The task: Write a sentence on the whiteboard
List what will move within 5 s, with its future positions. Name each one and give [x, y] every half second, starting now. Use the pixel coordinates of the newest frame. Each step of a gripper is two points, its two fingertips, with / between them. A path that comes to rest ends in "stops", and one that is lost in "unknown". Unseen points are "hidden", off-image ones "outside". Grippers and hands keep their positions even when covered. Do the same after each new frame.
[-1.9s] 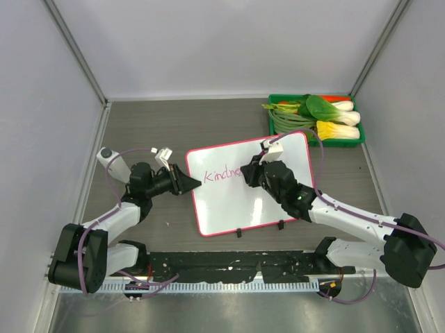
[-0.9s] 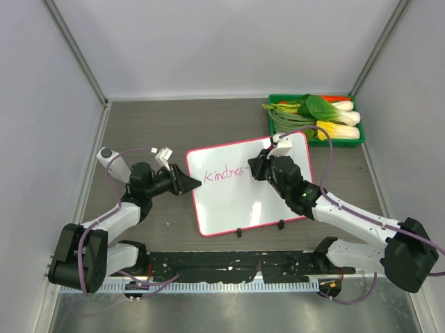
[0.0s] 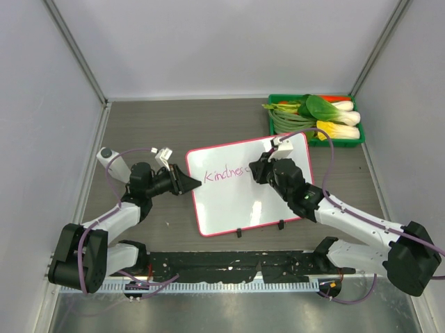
magenta marker: [262, 157] [260, 159] [269, 153] [276, 153] [281, 153] [280, 153] [276, 154] [274, 153] [272, 152] [274, 152] [276, 151]
robot's right gripper: [252, 164]/[254, 163] [249, 165]/[252, 165] [255, 158]/[257, 158] [266, 156]/[268, 156] [267, 156]/[270, 156] [266, 156]/[268, 156] [263, 158]/[265, 158] [260, 160]/[263, 160] [259, 157]/[262, 157] [261, 157]/[263, 157] [264, 156]/[266, 156]

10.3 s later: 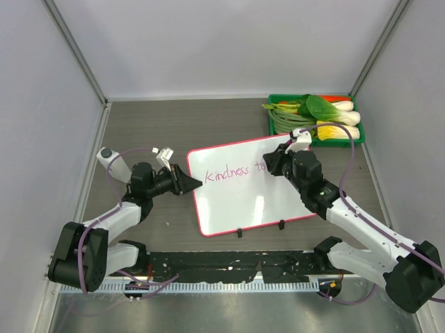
magenta marker: [277, 151] [286, 151] [291, 150] [295, 150] [293, 149] [289, 150] [289, 152] [290, 155] [289, 150] stops
robot's right gripper: [266, 155]/[268, 155] [272, 155]/[275, 155] [278, 154]/[281, 154] [282, 152]/[285, 153] [280, 153]/[282, 153] [277, 154]/[279, 154] [277, 157]/[280, 157] [278, 160]/[281, 160] [278, 154]/[281, 154] [279, 155]/[281, 155] [278, 159]/[280, 160]

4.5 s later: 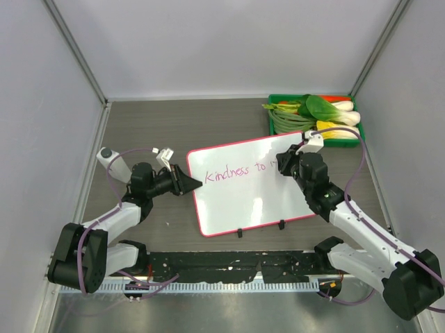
robot's right gripper: [279, 155]/[282, 155] [277, 161]/[280, 161] [275, 166]/[277, 166] [278, 150]/[281, 151] [282, 151]/[284, 151] [282, 155]/[285, 155] [283, 159]/[286, 159] [284, 156]/[287, 157] [281, 153]/[284, 153] [285, 150]/[288, 151] [286, 153]/[288, 153]

